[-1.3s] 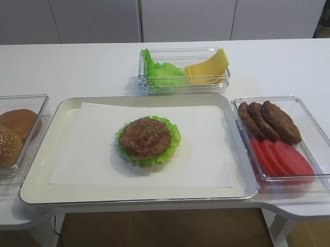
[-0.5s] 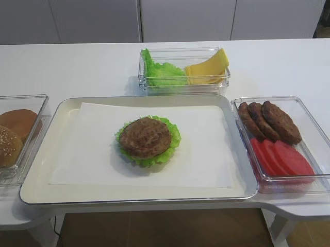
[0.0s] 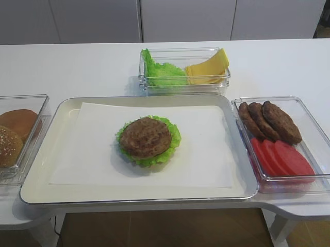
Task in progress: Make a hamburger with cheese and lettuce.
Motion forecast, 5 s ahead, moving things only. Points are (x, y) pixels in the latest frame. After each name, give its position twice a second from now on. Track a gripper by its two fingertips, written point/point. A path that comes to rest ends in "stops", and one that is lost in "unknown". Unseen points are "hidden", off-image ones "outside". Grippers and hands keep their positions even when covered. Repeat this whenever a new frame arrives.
yellow cheese slice: (210, 66) (210, 66) (210, 66) (210, 66) (210, 66) (210, 66) (211, 67) (212, 67) (212, 66) (210, 65) (218, 53)
black robot gripper: outside outside outside (299, 53)/(328, 65) (264, 53)/(288, 63) (228, 53)/(246, 60) (220, 55)/(229, 58) (222, 56)/(225, 57) (222, 56)/(225, 57) (218, 54)/(221, 55) (219, 36)/(222, 37)

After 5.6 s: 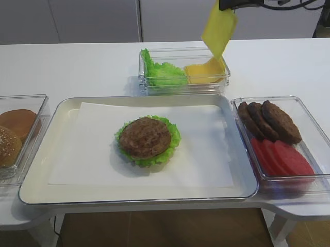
yellow cheese slice: (219, 28) (205, 36) (171, 77) (136, 119) (128, 131) (128, 134) (133, 135) (138, 135) (141, 136) stops
black robot gripper: (220, 9)/(223, 10) (203, 12)/(206, 14) (165, 54)/(168, 56) (127, 95)/(130, 98) (118, 109)/(121, 111) (120, 113)/(123, 115) (129, 112)/(132, 115) (137, 111)/(141, 114) (143, 112)/(148, 114) (144, 114)/(149, 117) (144, 117)/(150, 119)

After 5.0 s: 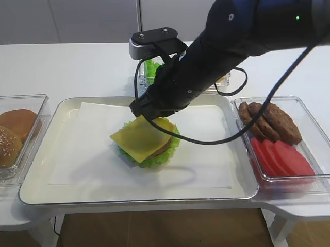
black robot gripper: (144, 117)/(151, 119) (145, 120)/(157, 120) (158, 122)/(173, 118) (185, 127)/(203, 119) (227, 121)/(253, 115) (312, 87)/(329, 90) outside outside outside outside outside

